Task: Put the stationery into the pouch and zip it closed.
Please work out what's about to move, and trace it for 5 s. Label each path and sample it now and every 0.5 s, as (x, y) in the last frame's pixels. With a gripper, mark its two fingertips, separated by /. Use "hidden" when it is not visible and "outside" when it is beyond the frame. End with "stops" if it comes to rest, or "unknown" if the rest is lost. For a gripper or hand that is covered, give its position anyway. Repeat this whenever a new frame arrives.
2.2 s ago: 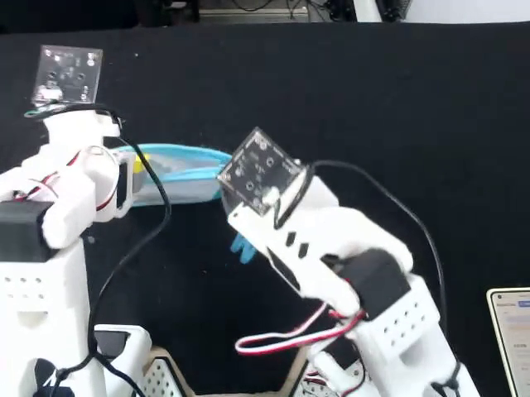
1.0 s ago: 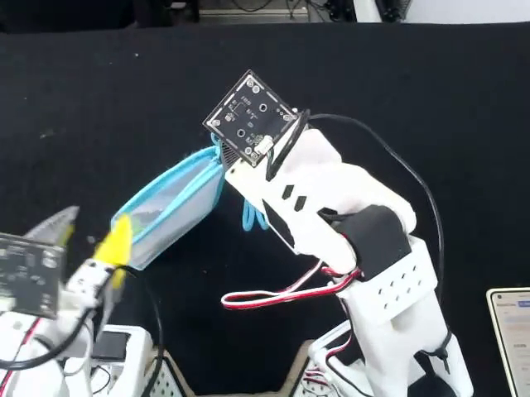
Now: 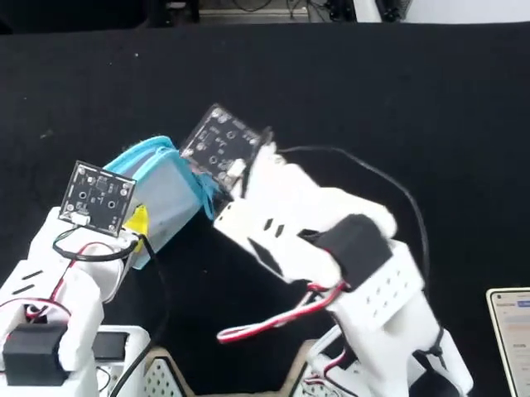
translucent zip pouch with blue trim: (150, 201) (148, 201) (148, 201) (158, 205) (168, 209) (174, 220) (176, 232) (177, 235) (178, 235) (180, 236) (171, 229)
left gripper: (132, 199)/(143, 204) (132, 199)/(142, 204) (132, 199)/(142, 204) (153, 205)/(163, 210) (176, 212)/(186, 217) (180, 216)/(194, 243) (180, 226)/(192, 253) (180, 228)/(192, 252) (181, 228)/(192, 252) (181, 228)/(192, 252) (164, 226)/(183, 250)
right gripper: (202, 179)/(210, 173) (188, 175)/(196, 167) (179, 176)/(197, 145) (207, 195)/(227, 167) (241, 217)/(260, 196) (242, 218)/(275, 188) (231, 227)/(273, 188) (230, 231)/(265, 198) (230, 234)/(259, 209) (230, 236)/(253, 219) (223, 222)/(240, 209)

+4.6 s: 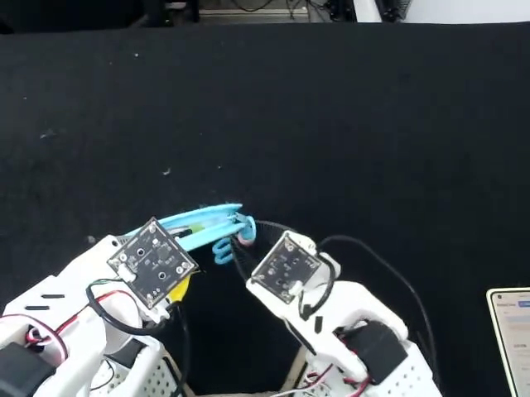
translucent zip pouch with blue trim: (180, 236) (170, 227) (160, 219) (152, 212) (155, 210) (164, 204) (167, 188) (166, 188) (163, 193) stops
left gripper: (181, 228)/(192, 252) (162, 226)/(182, 250) (142, 224)/(172, 248) (132, 229)/(169, 253) (151, 246)/(181, 269) (124, 205)/(155, 218) (124, 186)/(158, 194) (131, 188)/(165, 196) (140, 195)/(173, 205) (142, 198)/(175, 208) (143, 200)/(176, 210)
right gripper: (230, 237)/(252, 221) (222, 220)/(238, 207) (213, 203)/(225, 194) (206, 190)/(214, 183) (212, 195)/(220, 187) (235, 216)/(243, 208) (237, 227)/(245, 218) (231, 228)/(245, 210) (223, 226)/(244, 197) (220, 225)/(239, 196) (218, 223)/(234, 199)

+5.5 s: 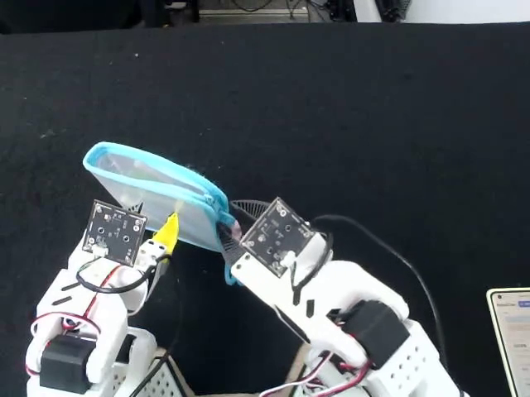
left gripper: (143, 202)/(176, 212) (143, 202)/(176, 212) (143, 202)/(176, 212) (143, 202)/(176, 212) (143, 202)/(176, 212) (152, 211)/(186, 226) (182, 217)/(219, 242) (159, 200)/(200, 220) stops
right gripper: (217, 222)/(229, 202) (217, 222)/(228, 206) (216, 222)/(226, 209) (220, 220)/(229, 208) (225, 218)/(233, 206) (215, 199)/(222, 191) (207, 213)/(214, 206) (205, 221)/(213, 213) (200, 213)/(223, 195) (215, 248)/(241, 216) (208, 233)/(233, 197)

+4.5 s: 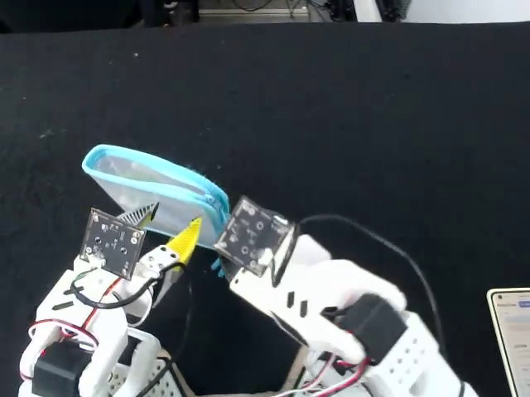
translucent zip pouch with blue trim: (158, 196) (158, 196) (160, 197) (160, 197) (158, 198) (158, 196) (157, 195) (157, 191) (146, 199) (144, 200) (153, 193)
left gripper: (159, 202)/(201, 217) (160, 202)/(201, 217) (160, 202)/(202, 217) (162, 203)/(204, 220) (177, 209)/(217, 230) (176, 202)/(215, 223) (142, 196)/(186, 209) (101, 178)/(149, 186) (106, 213)/(154, 227) (147, 233)/(192, 255) (126, 225)/(173, 242)
right gripper: (215, 248)/(241, 216) (208, 233)/(233, 197) (221, 237)/(238, 219) (223, 229)/(234, 216) (216, 213)/(225, 205) (216, 208)/(224, 201) (209, 217)/(217, 210) (193, 238)/(200, 230) (186, 235)/(193, 226) stops

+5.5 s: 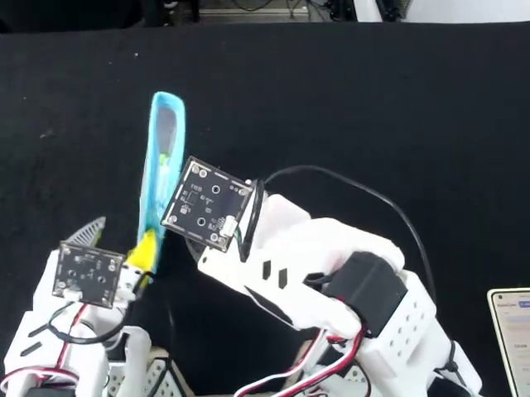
translucent zip pouch with blue trim: (161, 186) (165, 191) (165, 191) (166, 189) (169, 184) (166, 194) stops
left gripper: (105, 217)/(153, 229) (119, 232)/(166, 248) (123, 226)/(171, 244) (153, 229)/(191, 255) (159, 215)/(189, 235) (149, 227)/(159, 232) (153, 224)/(164, 232) stops
right gripper: (181, 232)/(188, 223) (176, 229)/(183, 221) (176, 229)/(183, 221) (177, 226)/(185, 218) (183, 216)/(191, 207) (181, 214)/(189, 206) (210, 187)/(218, 179) (234, 160)/(243, 153) (227, 142)/(236, 136) (239, 109)/(248, 103) (234, 103)/(243, 98)

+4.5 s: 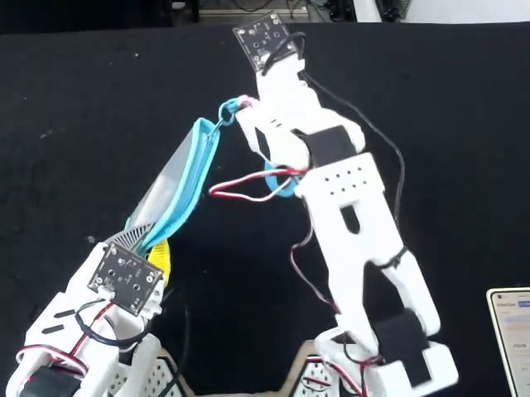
translucent zip pouch with blue trim: (170, 194) (169, 194) (168, 179) (152, 157) (135, 152) (188, 184) (219, 203) stops
left gripper: (155, 222)/(165, 232) (155, 222)/(165, 232) (149, 202)/(161, 210) (140, 163)/(153, 170) (133, 145)/(147, 147) (201, 157)/(213, 156) (210, 176)/(221, 175) (143, 205)/(155, 209) (118, 231)/(128, 233) (119, 240)/(129, 242) (113, 242)/(123, 243)
right gripper: (239, 109)/(248, 103) (234, 103)/(243, 98) (240, 146)/(264, 131) (293, 171)/(314, 160) (300, 207)/(313, 200) (300, 210)/(311, 205) (299, 213)/(310, 208) (309, 221)/(319, 216) (323, 238)/(333, 235) (329, 246)/(339, 244) (338, 245)/(347, 243)

